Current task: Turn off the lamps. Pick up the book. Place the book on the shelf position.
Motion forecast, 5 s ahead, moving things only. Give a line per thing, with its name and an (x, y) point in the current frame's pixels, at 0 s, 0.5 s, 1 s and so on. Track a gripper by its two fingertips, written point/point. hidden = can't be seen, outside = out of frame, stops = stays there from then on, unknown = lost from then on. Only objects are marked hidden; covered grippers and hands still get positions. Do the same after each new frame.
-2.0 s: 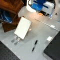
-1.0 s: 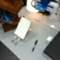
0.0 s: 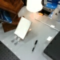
gripper: (51, 10)/(59, 12) (53, 10)/outside (56, 11)/outside (56, 12)/outside (56, 13)/outside (55, 15)/outside (57, 16)/outside (58, 19)/(58, 19) (56, 22)/(56, 22) (56, 24)/(56, 24) (55, 25)/(55, 25)

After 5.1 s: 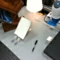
gripper: (55, 26)/(55, 26) (55, 27)/(55, 27) (55, 28)/(55, 28) (55, 27)/(55, 27) (56, 26)/(56, 26) (56, 23)/(56, 23) (56, 20)/(56, 20) (56, 19)/(56, 19) (53, 18)/(58, 20) (51, 16)/(58, 19) (50, 15)/(57, 19)

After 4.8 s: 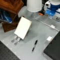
gripper: (50, 16)/(57, 19) (49, 15)/(56, 18) (45, 16)/(52, 20) (40, 18)/(47, 22) (37, 19)/(44, 23) (34, 20)/(41, 24) (31, 22)/(38, 27) (30, 23)/(38, 27) (29, 24)/(37, 28) (28, 24)/(36, 28) (27, 23)/(35, 27)

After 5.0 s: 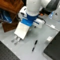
gripper: (27, 23)/(35, 27) (28, 24)/(36, 29) (28, 23)/(36, 28) (28, 22)/(35, 27) (27, 21)/(33, 26) (27, 20)/(32, 25) (28, 20)/(33, 25) (28, 21)/(33, 25) (28, 21)/(32, 25) (26, 23)/(31, 27) (26, 24)/(31, 28)

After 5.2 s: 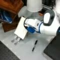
white book: (23, 28) (22, 27) (21, 27) (22, 26) (23, 24) (24, 23) (23, 20) (22, 16) (22, 12) (21, 8) (21, 4)
gripper: (26, 24)/(30, 28) (27, 25)/(28, 26) (27, 25)/(28, 26) (28, 25)/(28, 25) (31, 23)/(31, 23) (30, 21)/(30, 22) (30, 18)/(30, 18) (29, 14)/(29, 15) (29, 11)/(30, 11) (28, 5)/(29, 6) (27, 1)/(28, 1)

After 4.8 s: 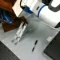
white book: (21, 5) (20, 3) (19, 2) (20, 1) (20, 1) (21, 0) (20, 0) (19, 2) stops
gripper: (27, 2)/(28, 2) outside/(27, 0) outside outside outside outside outside outside outside outside/(34, 1) outside/(37, 3)

